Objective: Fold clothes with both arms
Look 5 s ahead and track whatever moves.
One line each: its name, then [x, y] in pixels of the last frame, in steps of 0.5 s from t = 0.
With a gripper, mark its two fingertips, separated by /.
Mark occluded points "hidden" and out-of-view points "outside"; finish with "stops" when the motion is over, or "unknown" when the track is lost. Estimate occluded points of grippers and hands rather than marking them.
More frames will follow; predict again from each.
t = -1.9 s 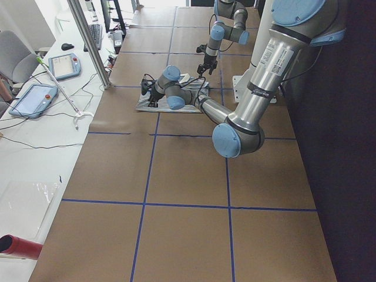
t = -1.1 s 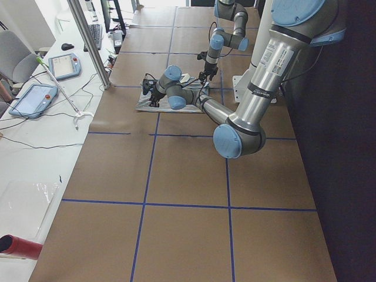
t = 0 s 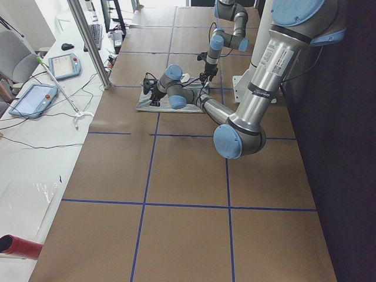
striped shirt: [175, 95] [175, 95] [175, 95] [175, 95] [176, 94] [178, 94] [178, 94] [179, 94] [179, 94] [179, 94] [182, 93]
robot's left gripper: [151, 106]/[151, 100] [153, 106]/[153, 101] [153, 107]/[153, 101] [160, 106]/[160, 101] [196, 108]/[195, 102] [216, 111]/[213, 106] [217, 109]/[215, 104] [217, 109]/[215, 104] [217, 112]/[215, 107] [216, 108]/[216, 108] [216, 101]/[216, 101]
robot's right gripper: [203, 85]/[211, 82] [204, 86]/[210, 83] [207, 85]/[208, 85] [209, 83]/[210, 83] [211, 80]/[211, 80] [211, 79]/[211, 79] [211, 78]/[211, 78] stops

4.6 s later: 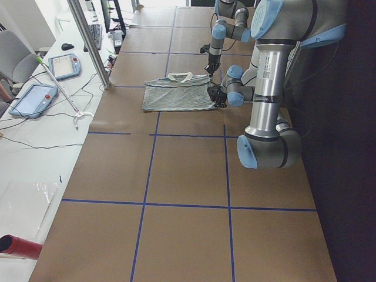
striped shirt: [179, 94] [182, 92] [185, 90] [182, 91] [179, 91] [177, 91] stops
robot's left gripper: [216, 107]/[216, 107] [216, 100]/[216, 100] [219, 87]/[219, 87] [201, 79]/[201, 79] [183, 82]/[183, 82] [168, 90]/[168, 90] [147, 100]/[147, 97] [151, 98]/[151, 92] [144, 120]/[148, 113] [136, 159]/[143, 150] [145, 191]/[154, 172]
robot's right gripper: [211, 78]/[212, 78] [213, 74]/[214, 74] [218, 65]/[218, 65] [202, 60]/[202, 60] [181, 62]/[181, 62] [169, 68]/[169, 68] [152, 75]/[156, 72] [148, 68]/[155, 62] [155, 42]/[160, 37] [170, 18]/[171, 13] [183, 11]/[183, 6]

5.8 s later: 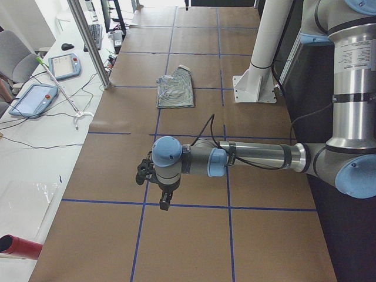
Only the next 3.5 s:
robot's left gripper: [168, 205]/[174, 184] [181, 205]/[184, 184] [182, 205]/[185, 184] [181, 205]/[184, 184] [180, 205]/[183, 184] [180, 207]/[183, 186] [179, 207]/[183, 186] [176, 205]/[181, 184]

